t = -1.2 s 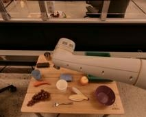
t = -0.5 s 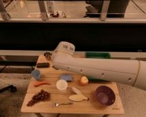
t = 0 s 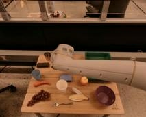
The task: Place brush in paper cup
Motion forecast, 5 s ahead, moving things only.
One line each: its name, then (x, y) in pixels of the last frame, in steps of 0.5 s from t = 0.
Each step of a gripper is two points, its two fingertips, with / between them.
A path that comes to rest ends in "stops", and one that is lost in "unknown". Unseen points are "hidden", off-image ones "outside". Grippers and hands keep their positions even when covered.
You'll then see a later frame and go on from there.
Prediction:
robot's right gripper: (53, 56)/(53, 55) (52, 56)/(52, 55) (52, 56)/(54, 53) (52, 57)/(54, 53) (55, 59)/(57, 55) (56, 58)/(58, 54) (55, 61)/(57, 57) (55, 61)/(57, 57) (56, 63)/(57, 60) (56, 66)/(58, 63) (56, 69)/(58, 66)

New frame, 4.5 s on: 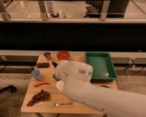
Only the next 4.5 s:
robot's right gripper: (56, 66)/(58, 63) (56, 69)/(58, 66) (57, 71)/(59, 68) (58, 72)/(60, 69) (59, 71)/(61, 68) (59, 71)/(61, 68) (58, 72)/(60, 69) (58, 72)/(60, 70) (56, 76)/(61, 67) (52, 79)/(63, 62)

